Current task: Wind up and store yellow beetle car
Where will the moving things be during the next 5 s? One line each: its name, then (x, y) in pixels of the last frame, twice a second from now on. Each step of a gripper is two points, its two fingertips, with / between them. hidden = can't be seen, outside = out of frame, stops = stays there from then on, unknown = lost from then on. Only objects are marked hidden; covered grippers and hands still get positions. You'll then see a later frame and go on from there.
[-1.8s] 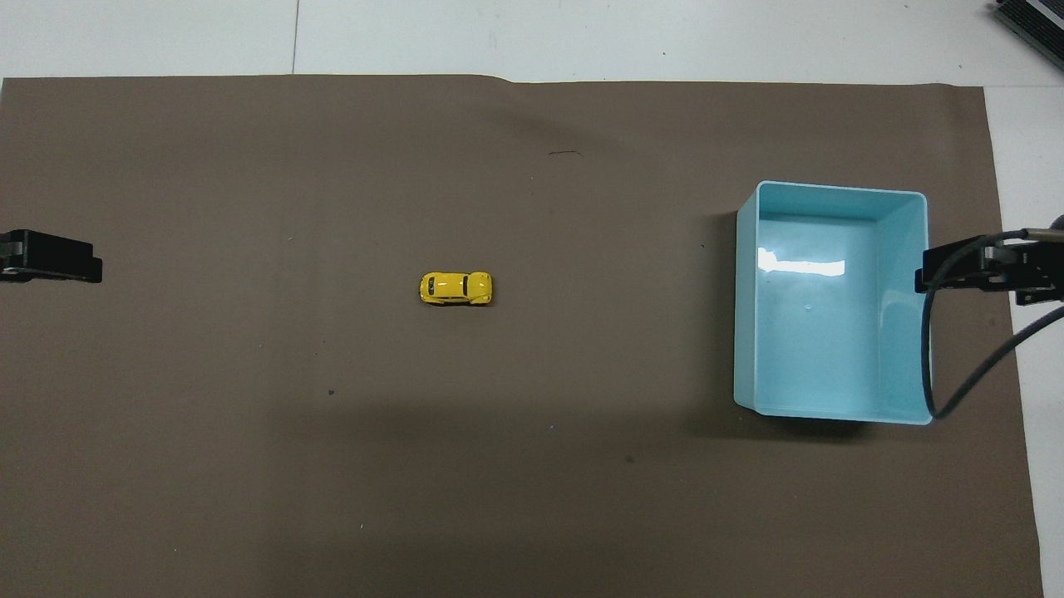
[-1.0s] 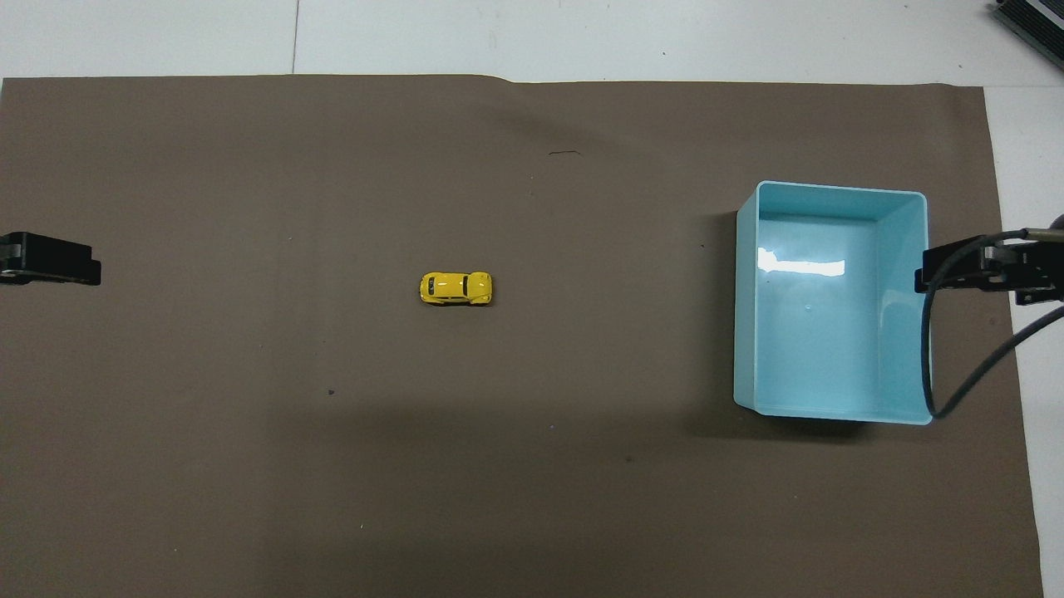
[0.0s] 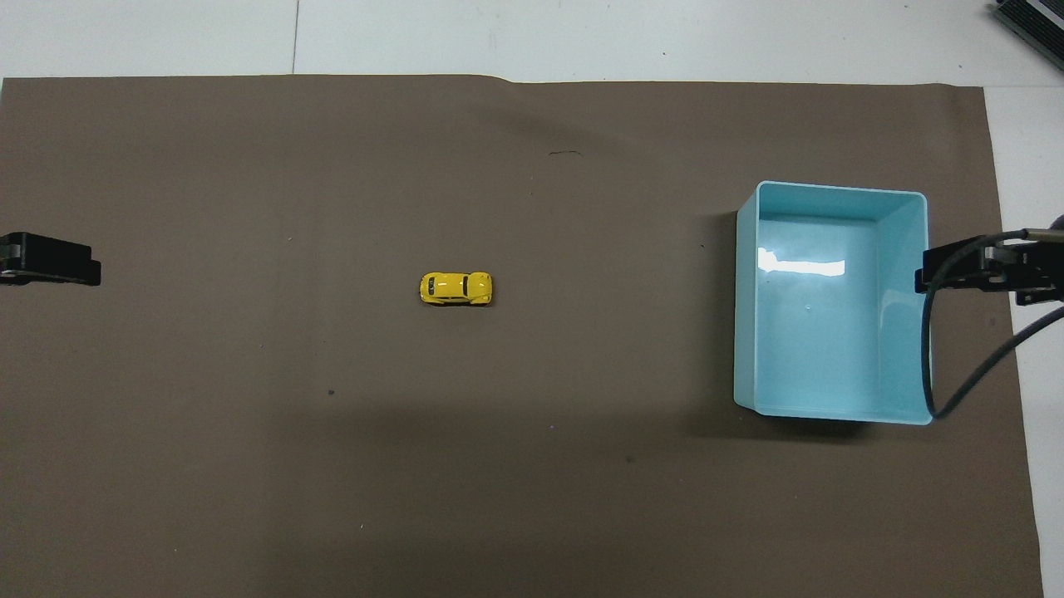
robot's left gripper: (87, 272)/outside (86, 271)/outside (84, 272)/outside (82, 272)/outside (92, 264)/outside (118, 266)/(38, 321) (129, 250)/(79, 325) (166, 227)/(147, 308) (240, 221)/(234, 299) (285, 217)/(286, 291) (345, 217)/(349, 285)

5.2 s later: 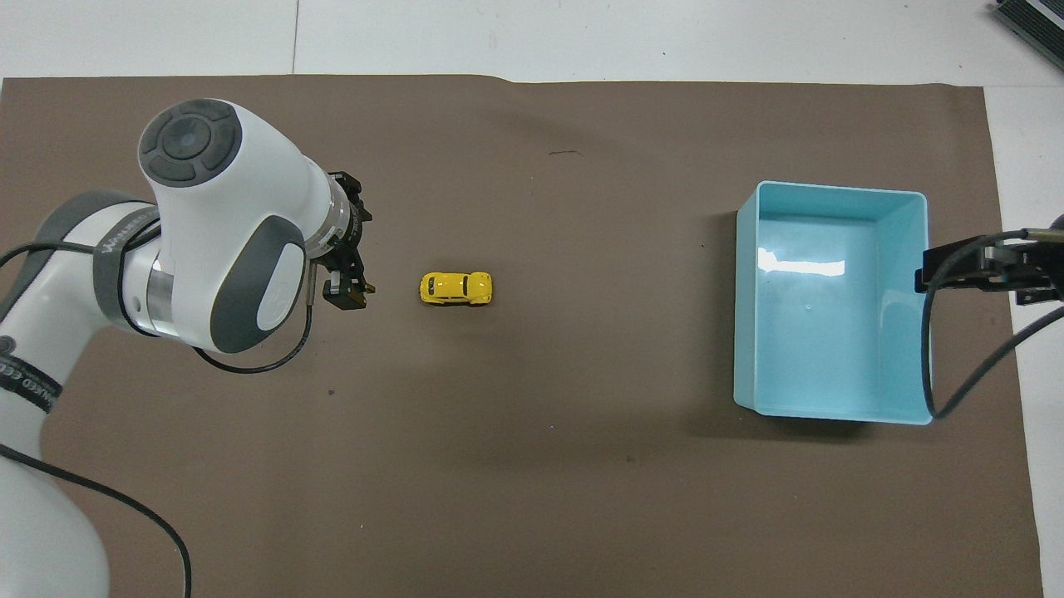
yellow beetle toy car: (455, 289) (455, 289) (455, 289) (455, 289) (455, 289) (455, 289) (452, 289) (433, 287) (395, 286) (385, 284) (452, 284)
robot's left gripper: (363, 219)/(366, 286) (397, 221)/(402, 284) (417, 233)/(423, 293) (438, 252)/(444, 308) (445, 257)/(451, 313) (447, 270)/(451, 303) (447, 272)/(450, 300) (426, 271)/(427, 298) (385, 269)/(386, 296) (371, 268)/(372, 300) (364, 247)/(365, 304)

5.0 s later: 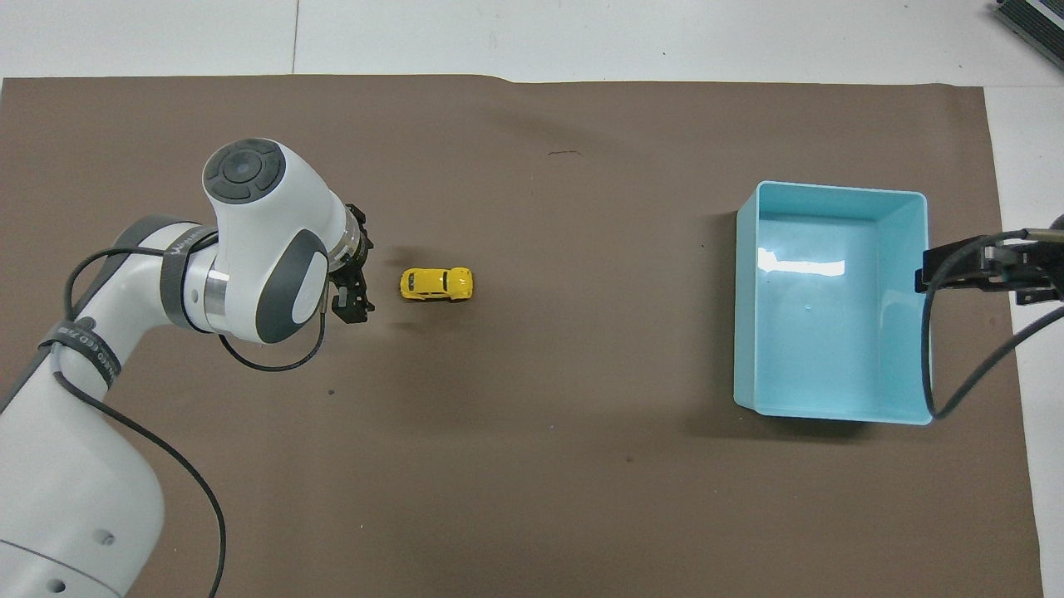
yellow beetle toy car: (436, 284) (613, 280) (682, 277) stops
robot's left gripper: (364, 247)/(365, 304) (364, 247)/(365, 304) (363, 247)/(365, 304) (362, 243)/(364, 300) (343, 200)/(339, 264) (326, 185)/(304, 250) (303, 185)/(254, 238) (259, 202)/(189, 227) (201, 217)/(120, 225) (166, 239)/(77, 240) (147, 252)/(52, 253)
robot's right gripper: (1018, 292)/(923, 282) (1018, 292)/(923, 282) (1018, 292)/(923, 282) (1018, 292)/(923, 282) (1018, 292)/(923, 282) (1017, 292)/(922, 282) (1003, 292)/(908, 283) (948, 281)/(860, 276) (889, 274)/(809, 264) (830, 285)/(759, 255) (815, 292)/(757, 243)

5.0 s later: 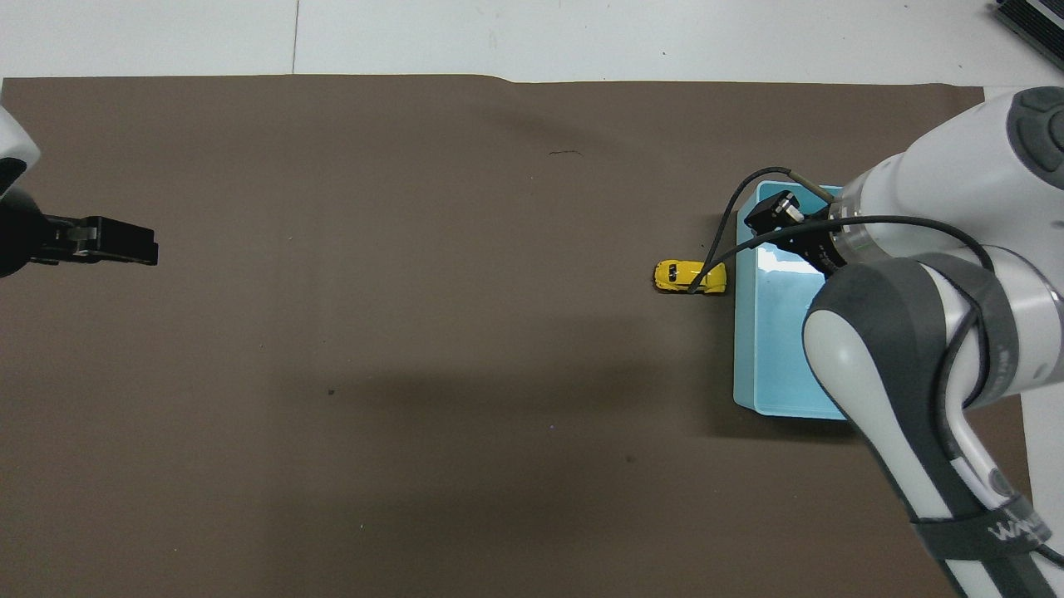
robot's left gripper: (146, 252)/(52, 253) (147, 267)/(52, 267) (137, 279)/(39, 278) (136, 279)/(39, 278) (142, 278)/(47, 279) (143, 278)/(48, 279) (147, 279)/(51, 279) (148, 279)/(53, 279) (139, 278)/(44, 279) stops
robot's right gripper: (817, 293)/(757, 244) (784, 296)/(744, 235) (752, 298)/(731, 232) (724, 294)/(716, 229) (706, 294)/(697, 234) (703, 301)/(693, 245) (700, 310)/(690, 256) (694, 295)/(689, 269) (697, 280)/(693, 253) (681, 274)/(673, 245) (698, 279)/(678, 254)

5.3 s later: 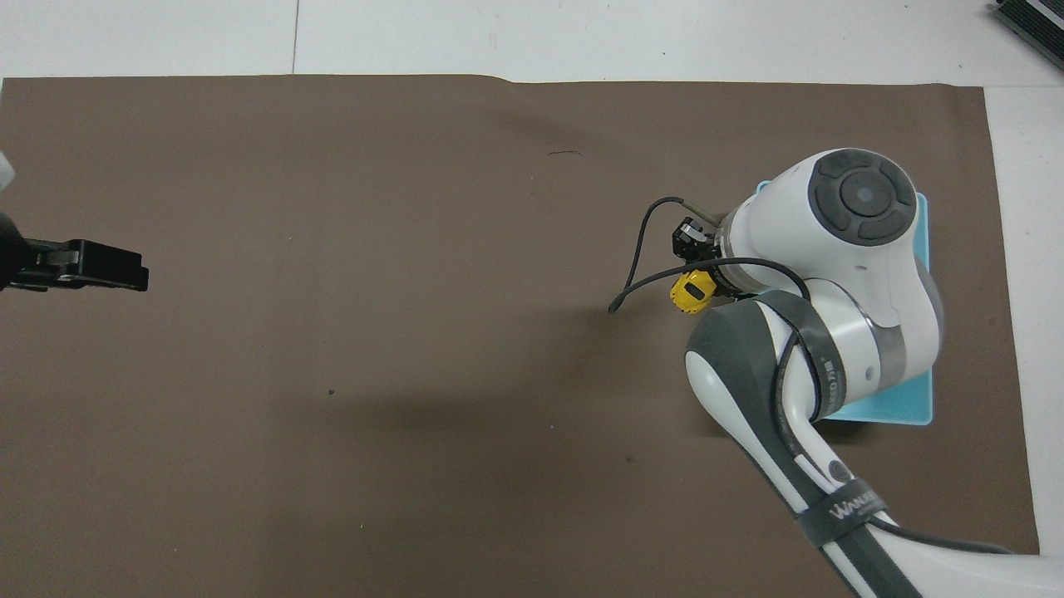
yellow beetle toy car: (708, 277) (754, 282) (835, 281) (842, 285) (831, 305) (831, 318) (825, 327) (815, 332) (810, 332) (805, 331) (801, 331)
robot's right gripper: (718, 288)/(692, 268) (767, 289)/(736, 276) (844, 286)/(812, 278) (853, 287)/(822, 282) (845, 313)/(814, 309) (843, 321)/(814, 318) (837, 329)/(809, 327) (828, 333)/(801, 330) (822, 334)/(795, 332) (833, 327)/(784, 324) (854, 307)/(795, 303)

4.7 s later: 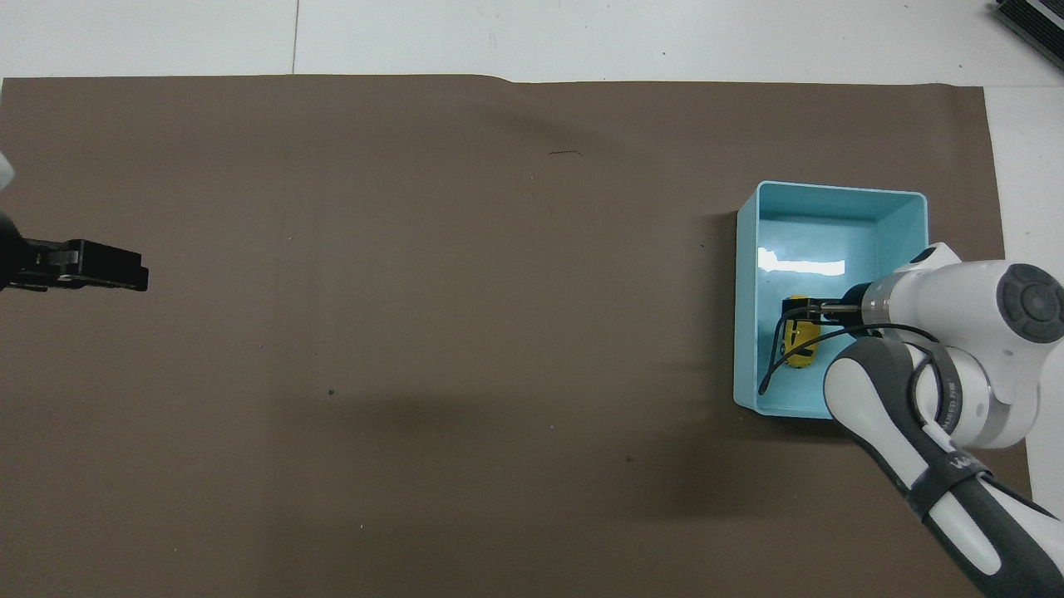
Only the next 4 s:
robot's right gripper: (843, 317)/(786, 313) (869, 298)/(808, 296) (874, 300)/(808, 297) (889, 304)/(815, 301) (937, 301)/(855, 300) (957, 306)/(870, 306) (970, 301)/(881, 306) (982, 295)/(891, 301) (986, 293)/(894, 300)

